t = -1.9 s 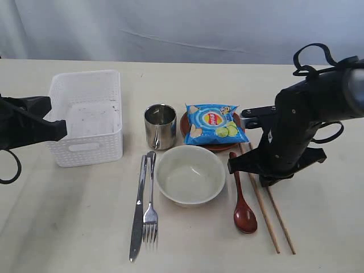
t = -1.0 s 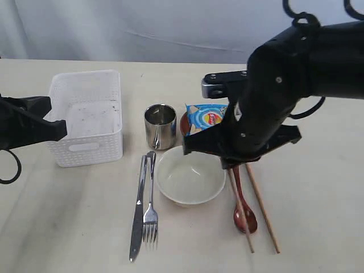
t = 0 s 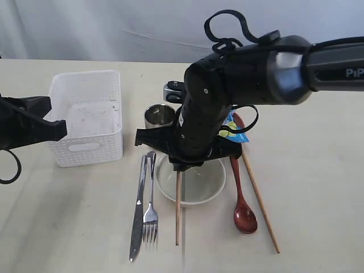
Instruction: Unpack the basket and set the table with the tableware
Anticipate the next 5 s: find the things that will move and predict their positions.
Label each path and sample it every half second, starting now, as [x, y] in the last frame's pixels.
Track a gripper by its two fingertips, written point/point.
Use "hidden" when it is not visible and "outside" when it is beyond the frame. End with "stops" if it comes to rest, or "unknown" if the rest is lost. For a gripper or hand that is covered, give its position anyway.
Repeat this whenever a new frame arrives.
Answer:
wooden chopstick: [259, 197] [259, 197] [259, 197] [259, 197] [259, 197] [259, 197] [259, 197] [261, 196] [264, 193] [260, 176] [202, 162]
robot's right gripper: [177, 166]/[180, 167] [178, 165]/[181, 166] [180, 165]/[183, 165] [219, 125]/[247, 122] [253, 178]/[276, 178] [249, 187]/[272, 187] [252, 184]/[264, 184] [252, 187]/[264, 187] [257, 187]/[260, 187] [268, 159]/[272, 159] [190, 146]/[194, 146]

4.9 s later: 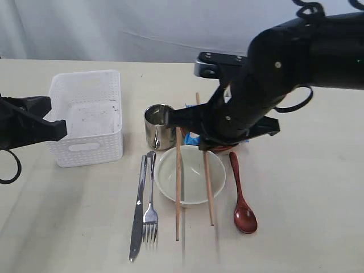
wooden chopstick: [178, 183] [178, 183] [178, 183] [178, 183] [178, 183] [178, 183] [180, 183] [188, 181] stops
wooden chopstick: [205, 159] [190, 173] [200, 179] [202, 178] [202, 177] [202, 177] [201, 177] [199, 177] [198, 177] [193, 177] [194, 177]
robot's right gripper: [202, 145]/[205, 146] [188, 160]/[191, 160] [196, 163]/[199, 164] [196, 164]/[201, 164] [181, 157]/[209, 158] [171, 155]/[201, 155] [169, 170]/[208, 169] [180, 169]/[197, 169] [181, 169]/[198, 171] [186, 168]/[195, 170] [180, 167]/[201, 170]

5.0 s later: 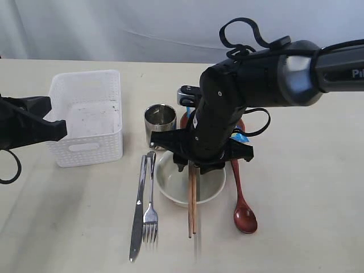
robot's left gripper: [49, 103]/[49, 103] [49, 103]/[49, 103] [49, 103]/[49, 103] [49, 103]/[49, 103] [49, 103]/[49, 103] [48, 102]/[48, 102] [48, 102]/[48, 102] [48, 102]/[48, 102] [45, 97]/[45, 97] outside outside
robot's right gripper: [180, 167]/[201, 170] [183, 150]/[210, 153] [256, 131]/[257, 131] [305, 148]/[305, 148] outside outside outside outside stops

